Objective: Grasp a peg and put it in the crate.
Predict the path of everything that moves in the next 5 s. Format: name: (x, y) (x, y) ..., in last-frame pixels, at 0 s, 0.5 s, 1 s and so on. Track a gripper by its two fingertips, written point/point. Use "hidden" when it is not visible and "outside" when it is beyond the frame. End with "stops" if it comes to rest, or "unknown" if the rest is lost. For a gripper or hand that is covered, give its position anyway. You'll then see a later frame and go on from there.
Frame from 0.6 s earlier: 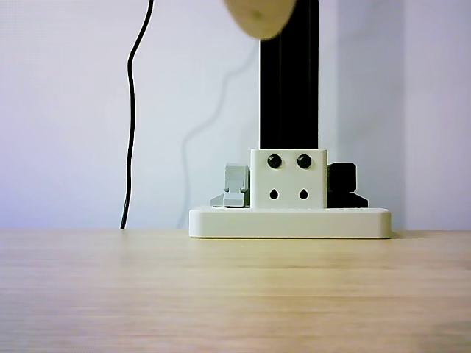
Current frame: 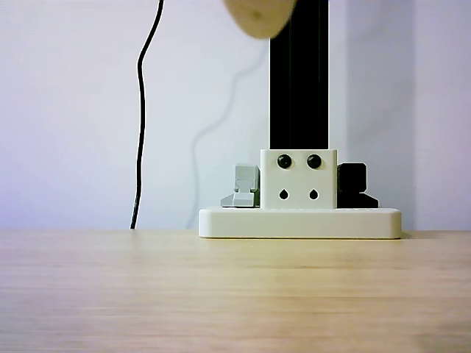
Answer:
blue clothes peg: hidden hidden hidden hidden (362, 316) (283, 313) (283, 313) (251, 313) (250, 313) (249, 313) (259, 307)
white robot gripper: (261, 34)/(263, 38) outside outside outside (276, 118)/(305, 130) (273, 182)/(307, 192) (197, 252)/(306, 257) (194, 294)/(310, 293) (192, 319)/(311, 316) (190, 334)/(311, 330) (209, 327)/(311, 323)

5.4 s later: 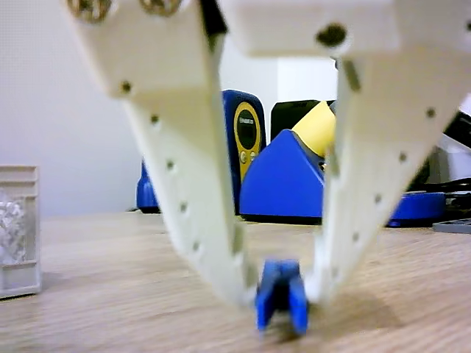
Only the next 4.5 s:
blue clothes peg: (281, 295) (275, 15) (274, 17) (278, 78) (282, 149) (281, 182) (280, 208) hidden hidden hidden
white robot gripper: (250, 307)/(311, 302) (253, 27)/(299, 30) (251, 25)/(297, 32) (232, 63)/(296, 72) (211, 107)/(296, 117) (236, 64)/(295, 77) (269, 8)/(294, 24) (269, 20)/(284, 34) (264, 44)/(273, 53) (260, 65)/(262, 71)

